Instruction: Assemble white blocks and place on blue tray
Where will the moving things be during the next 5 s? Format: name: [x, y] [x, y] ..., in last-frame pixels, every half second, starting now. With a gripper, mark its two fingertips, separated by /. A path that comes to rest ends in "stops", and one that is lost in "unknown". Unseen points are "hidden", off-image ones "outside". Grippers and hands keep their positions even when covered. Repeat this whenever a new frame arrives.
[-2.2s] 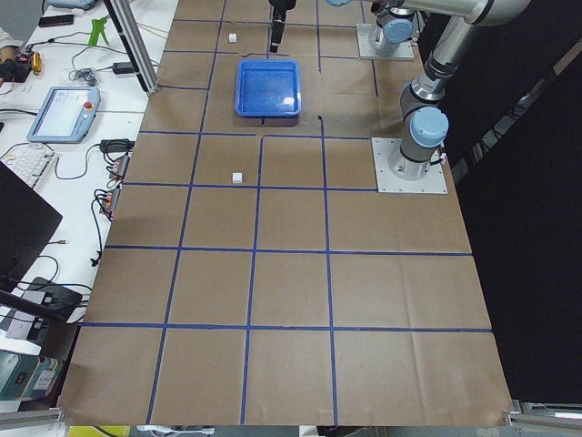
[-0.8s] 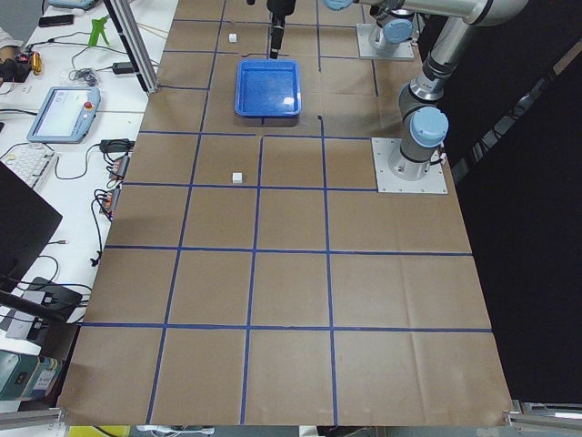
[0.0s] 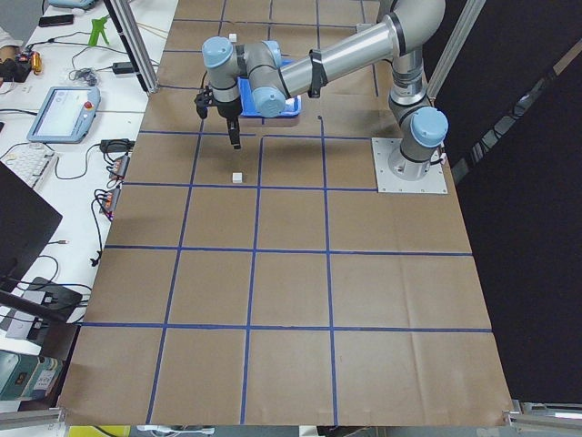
white block: [237, 178] [237, 178] [237, 178] [237, 178] [241, 159] [247, 130] [252, 100] [264, 89] [273, 82] [269, 83] [268, 85]
white block: [233, 37] [233, 37] [233, 37] [233, 37] hidden hidden hidden hidden [232, 33] [232, 23] [232, 17]
left gripper: outside outside outside [216, 15]/[236, 15] [217, 19]/[238, 19] [220, 26]/[240, 26] [223, 34]/[242, 34] [226, 34]/[239, 34] [227, 32]/[236, 32] [227, 21]/[236, 21] [233, 17]/[242, 17]
right gripper: [237, 148]/[236, 139] [232, 167]/[229, 159] [230, 180]/[227, 172] [236, 181]/[234, 173] [241, 163]/[240, 156] [246, 134]/[246, 126] [251, 104]/[251, 97] [262, 92]/[265, 86] [270, 84]/[276, 80] [265, 83]/[273, 81] [263, 85]/[273, 84]

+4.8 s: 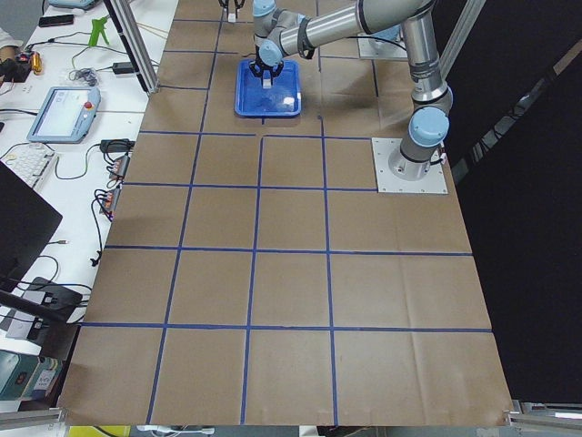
white block: [232, 17] hidden hidden hidden hidden [259, 39] [263, 55] [268, 70] [272, 83] stops
left gripper: [227, 16]/[236, 16] [239, 18]/[248, 18] [251, 19]/[260, 19] [255, 23]/[264, 23] [254, 29]/[263, 29] [255, 38]/[264, 38] [259, 53]/[268, 53] [264, 69]/[273, 69] [267, 82]/[276, 82] stops
right gripper: [262, 83]/[272, 82] [263, 87]/[275, 87] [265, 92]/[277, 91] [267, 83]/[283, 81] [269, 65]/[290, 62] [273, 51]/[296, 48] [281, 51]/[296, 47] [289, 52]/[297, 46] [295, 52]/[297, 45] stops

